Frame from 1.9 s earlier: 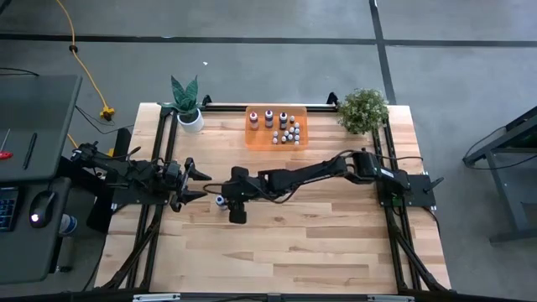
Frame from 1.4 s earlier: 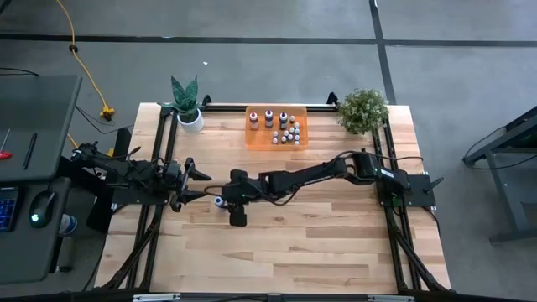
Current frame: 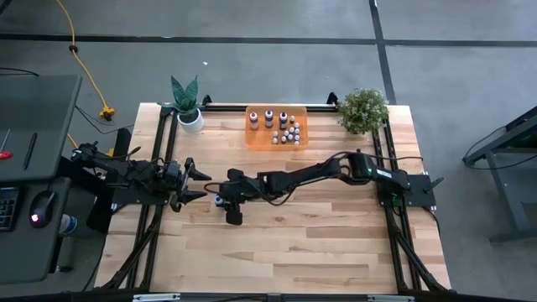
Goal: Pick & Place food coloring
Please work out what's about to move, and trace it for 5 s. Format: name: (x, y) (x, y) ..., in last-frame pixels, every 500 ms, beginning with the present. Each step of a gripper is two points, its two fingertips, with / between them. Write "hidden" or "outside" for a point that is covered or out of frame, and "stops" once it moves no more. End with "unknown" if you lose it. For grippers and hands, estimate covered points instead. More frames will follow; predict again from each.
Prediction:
blue food coloring bottle: (221, 202) (221, 202) (221, 202) (224, 199) (230, 192) (230, 188) (224, 192) (218, 174) (232, 128) hidden hidden
robot's right gripper: (216, 206)/(217, 196) (215, 205)/(216, 196) (215, 203)/(215, 197) (217, 199)/(219, 194) (225, 192)/(228, 187) (225, 183)/(228, 177) (222, 188)/(222, 181) (217, 172)/(218, 166) (228, 127)/(231, 121) (256, 103)/(261, 99) (256, 118)/(260, 113)

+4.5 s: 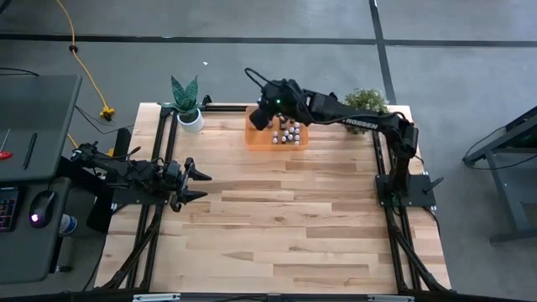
robot's right gripper: (256, 103)/(261, 99) (256, 118)/(260, 113) (259, 119)/(264, 116) (261, 121)/(266, 118) (261, 127)/(265, 124) (262, 124)/(266, 121) (260, 128)/(265, 125) (259, 128)/(268, 121) (262, 129)/(273, 119) (293, 137)/(294, 136) (300, 163)/(300, 163)

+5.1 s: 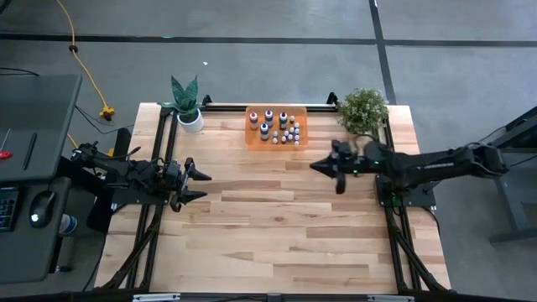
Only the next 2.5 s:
robot's right gripper: (307, 166)/(307, 166) (333, 173)/(333, 173) (334, 176)/(334, 176) (334, 181)/(334, 181) stops

